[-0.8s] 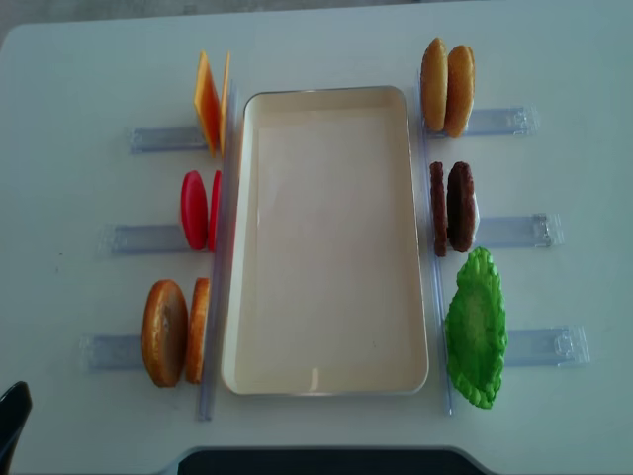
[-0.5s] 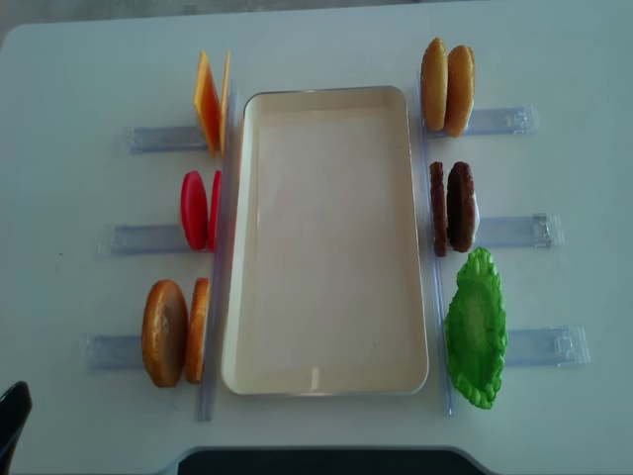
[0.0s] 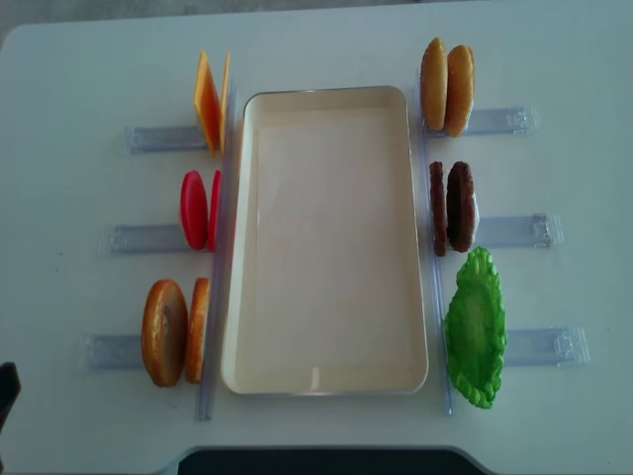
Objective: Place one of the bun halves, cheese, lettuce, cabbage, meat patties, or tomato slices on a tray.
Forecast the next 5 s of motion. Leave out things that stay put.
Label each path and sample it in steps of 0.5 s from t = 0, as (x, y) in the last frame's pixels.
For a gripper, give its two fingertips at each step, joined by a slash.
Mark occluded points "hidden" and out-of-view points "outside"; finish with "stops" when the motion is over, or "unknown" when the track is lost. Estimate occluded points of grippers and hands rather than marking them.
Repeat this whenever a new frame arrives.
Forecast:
flat bun half with white cut face: (198, 331) (198, 331) (198, 331) (198, 331) (198, 331) (198, 331) (198, 331) (196, 327) (195, 323) (185, 258) (210, 294)
black robot gripper: (13, 366)/(8, 378) (50, 308)/(38, 314) (93, 264)/(72, 269) (157, 269)/(122, 285) (214, 280)/(178, 297) (235, 282)/(190, 306) (256, 299)/(192, 319) (234, 300)/(192, 313) (212, 302)/(192, 307) (215, 229)/(186, 243) (207, 298)/(188, 302)

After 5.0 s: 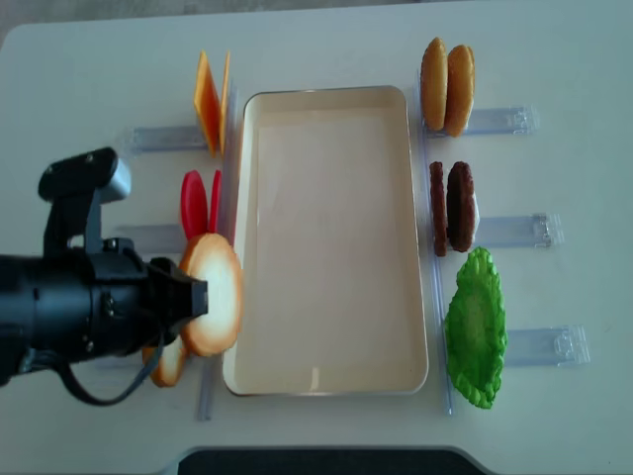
flat bun half with white cut face: (210, 294) (263, 276) (292, 258) (318, 251) (343, 243) (343, 267) (332, 281) (328, 296) stops
black robot gripper: (207, 298)/(188, 302) (259, 278)/(242, 287) (287, 260)/(271, 270) (311, 251)/(296, 260) (334, 241)/(321, 250) (335, 263)/(322, 272) (334, 279)/(309, 299) (309, 291)/(269, 311) (183, 261)/(150, 269) (129, 300)/(105, 331) (76, 339)/(59, 393)

